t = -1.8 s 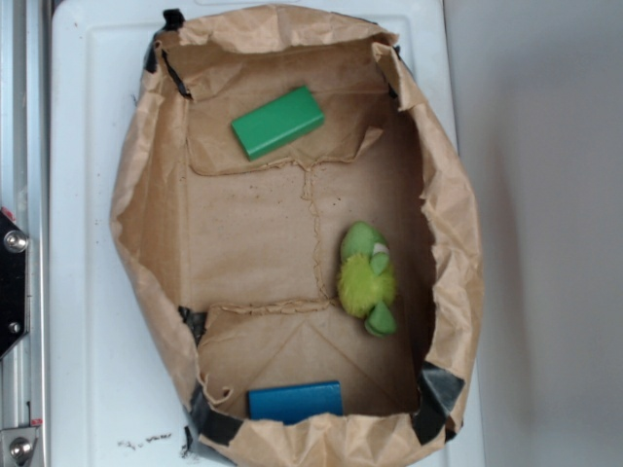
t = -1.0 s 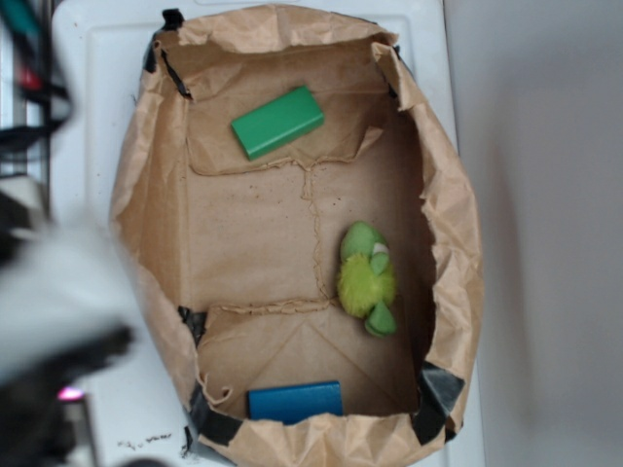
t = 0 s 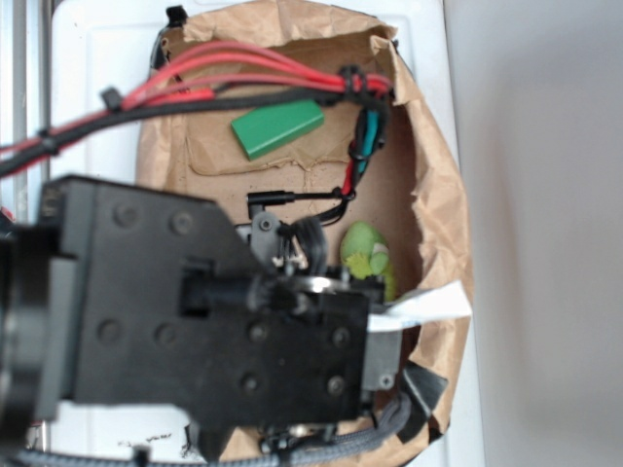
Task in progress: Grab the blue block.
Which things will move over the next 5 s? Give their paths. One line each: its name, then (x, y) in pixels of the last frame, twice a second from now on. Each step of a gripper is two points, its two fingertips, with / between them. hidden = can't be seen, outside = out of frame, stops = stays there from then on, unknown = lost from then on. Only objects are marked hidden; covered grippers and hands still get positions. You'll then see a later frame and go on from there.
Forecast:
black robot gripper: (277, 287)/(277, 384) (282, 289)/(282, 384) (337, 264)/(337, 355) (378, 242)/(381, 326) (307, 259)/(313, 345) (262, 273)/(271, 360) (260, 289)/(271, 374) (270, 304)/(284, 387) (282, 326)/(292, 402) (294, 347)/(298, 423) (307, 343)/(313, 421)

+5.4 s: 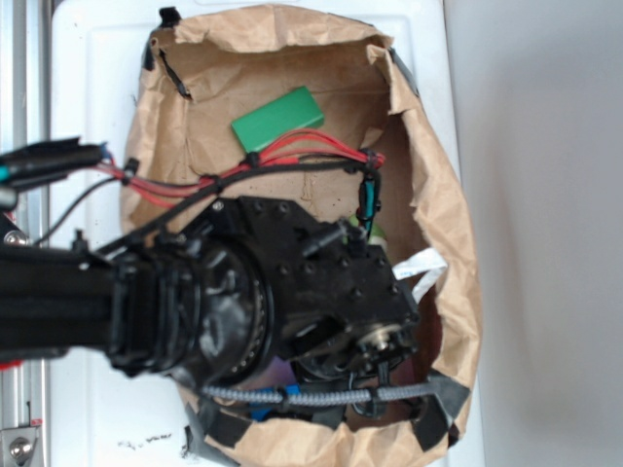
black robot gripper: (316, 336)/(326, 413) (303, 347)/(314, 421) (301, 353)/(311, 425) (297, 359)/(305, 430) (294, 362)/(298, 433) (305, 363)/(309, 429) (315, 367)/(320, 425) (310, 372)/(315, 423) (304, 370)/(307, 423) (304, 370)/(305, 422) (323, 327)/(326, 378)

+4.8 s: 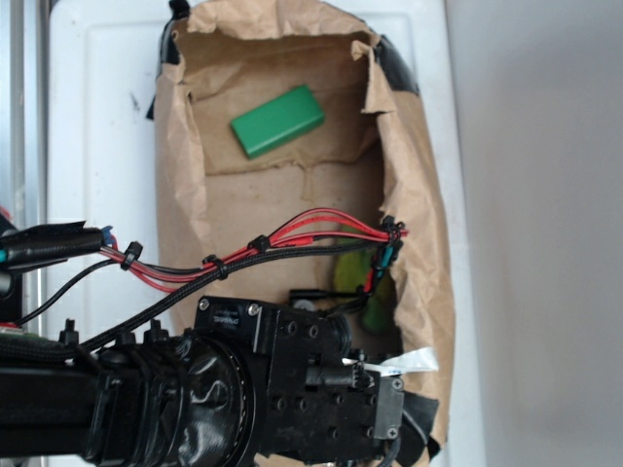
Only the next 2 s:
blue block: hidden (349, 267) (330, 258) (270, 255) (263, 240)
green plush toy: (362, 277) hidden (389, 243) (382, 245) (382, 245)
black robot gripper: (306, 370)/(307, 422) (349, 263)/(356, 312) (343, 232)/(353, 280) (264, 229)/(274, 282) (256, 213)/(266, 269)

